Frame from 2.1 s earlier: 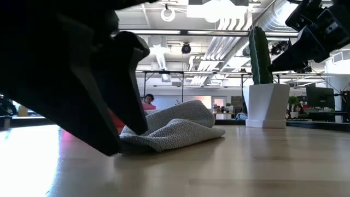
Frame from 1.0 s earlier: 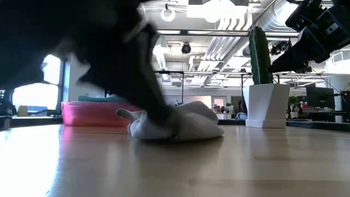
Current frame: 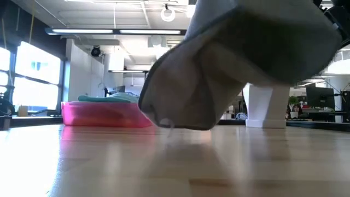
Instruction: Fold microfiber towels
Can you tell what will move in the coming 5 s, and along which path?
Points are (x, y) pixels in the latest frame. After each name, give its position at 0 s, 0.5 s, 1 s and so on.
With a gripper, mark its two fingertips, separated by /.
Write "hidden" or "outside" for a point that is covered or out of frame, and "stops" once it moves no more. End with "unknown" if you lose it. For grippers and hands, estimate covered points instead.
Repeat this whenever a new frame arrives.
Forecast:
gray microfiber towel: (234, 56) (236, 61) (239, 67) (240, 74) (233, 84) (223, 87) stops
robot's left gripper: outside outside outside outside (218, 14)/(218, 14) (213, 26)/(213, 26) (217, 23)/(217, 23) (218, 23)/(218, 23) (218, 23)/(218, 23) (218, 23)/(218, 23) (220, 19)/(220, 19)
robot's right gripper: (273, 65)/(268, 70) (272, 65)/(268, 70) (278, 62)/(272, 70) (274, 54)/(268, 64) (266, 24)/(256, 29) (231, 12)/(230, 20) (224, 34)/(227, 38) (232, 46)/(236, 53) (222, 60)/(230, 70) (219, 61)/(229, 69) (220, 66)/(228, 70)

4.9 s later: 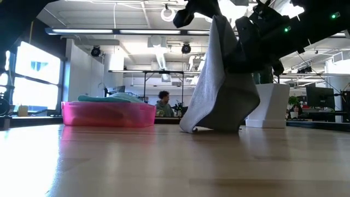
gray microfiber towel: (222, 85) (223, 84) (223, 82) (229, 77) (241, 68) (247, 82) (252, 98) (255, 109) stops
robot's left gripper: (219, 20)/(220, 20) (221, 17)/(221, 17) (222, 13)/(222, 12) (198, 16)/(198, 16) outside (174, 44)/(172, 42) (165, 45)/(165, 46) (166, 31)/(179, 28) (179, 107)/(195, 107) (200, 118)/(218, 117) (206, 117)/(227, 116)
robot's right gripper: (220, 65)/(228, 70) (223, 69)/(229, 73) (227, 74)/(227, 74) (251, 34)/(251, 34) outside (337, 0)/(337, 0) (323, 28)/(323, 28) (320, 61)/(320, 61) (316, 63)/(316, 63) stops

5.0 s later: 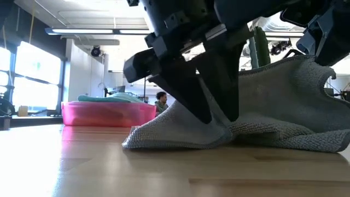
gray microfiber towel: (256, 111) (254, 112) (251, 113) (248, 114) (245, 116) (241, 116) (235, 112) (224, 102) (196, 76) (189, 69) (197, 91)
robot's left gripper: (206, 117)/(227, 116) (187, 116)/(216, 113) (200, 107)/(227, 105) (182, 129)/(203, 131) (190, 118)/(193, 118) (188, 118)/(196, 119) (177, 100)/(182, 101) (156, 73)/(156, 73) (154, 11)/(154, 11) (154, 15)/(154, 15) (152, 57)/(152, 56)
robot's right gripper: (318, 64)/(318, 65) (330, 62)/(330, 62) (325, 64)/(325, 64) (326, 67)/(326, 67) (326, 71)/(326, 71) (319, 76)/(319, 76) (319, 76)/(319, 76) (301, 60)/(301, 60) (261, 38)/(261, 38) (242, 24)/(242, 24) (304, 80)/(304, 80)

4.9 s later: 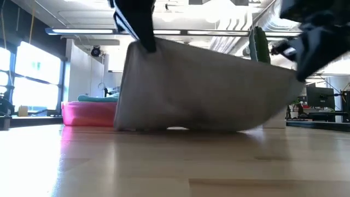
gray microfiber towel: (200, 89) (188, 101) (177, 113) (170, 119) (167, 123) (167, 125) (168, 129) (169, 129) (169, 134) (167, 135) (164, 136)
robot's left gripper: (149, 50)/(149, 50) (128, 61)/(128, 61) (116, 94)/(116, 94) (115, 108)/(115, 108) (120, 109)/(120, 109) (116, 107)/(117, 110) (105, 107)/(102, 112) (105, 131)/(100, 134) (111, 137)/(109, 137) (119, 132)/(118, 133) (115, 134)/(114, 135)
robot's right gripper: (295, 79)/(295, 79) (324, 87)/(324, 87) (241, 95)/(241, 95) (220, 102)/(220, 102) (221, 119)/(221, 119) (221, 118)/(217, 113) (233, 119)/(229, 118) (242, 107)/(245, 111) (244, 121)/(251, 127) (230, 126)/(238, 135) (233, 126)/(239, 134)

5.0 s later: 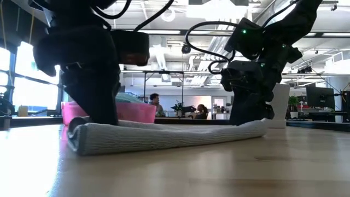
gray microfiber towel: (164, 136) (163, 137) (163, 137) (171, 137) (204, 128) (219, 116) (213, 114) (205, 116) (200, 124) (196, 131) (196, 131)
robot's left gripper: (115, 134)/(114, 135) (111, 140)/(110, 141) (120, 150)/(120, 152) (132, 142)/(132, 143) (118, 126)/(117, 128) (104, 123)/(101, 125) (117, 111)/(115, 114) (116, 107)/(115, 109) (116, 107)/(114, 109) (126, 108)/(126, 110) (139, 117)/(141, 118)
robot's right gripper: (233, 126)/(239, 134) (234, 129)/(242, 137) (231, 129)/(237, 136) (234, 133)/(235, 133) (253, 119)/(253, 119) (235, 87)/(235, 87) (205, 88)/(205, 88) (198, 102)/(202, 104) (197, 63)/(199, 67) (226, 71)/(224, 69) (251, 65)/(250, 71)

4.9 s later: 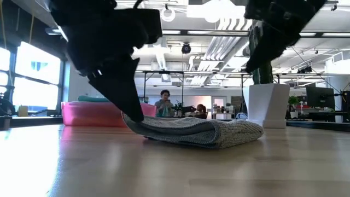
robot's left gripper: (136, 116)/(138, 118) (146, 118)/(149, 119) (154, 117)/(157, 118) (154, 118)/(158, 118) (163, 117)/(167, 116) (166, 115)/(170, 115) (168, 114)/(172, 113) (171, 114)/(175, 113) (191, 102)/(196, 100) (201, 95)/(206, 91) (205, 90)/(210, 85)
robot's right gripper: (246, 68)/(245, 72) (269, 53)/(264, 62) (282, 49)/(275, 57) (286, 56)/(280, 63) (294, 44)/(283, 52) (297, 30)/(286, 38) (308, 16)/(290, 28) (339, 8)/(310, 23) (320, 22)/(298, 36) stops

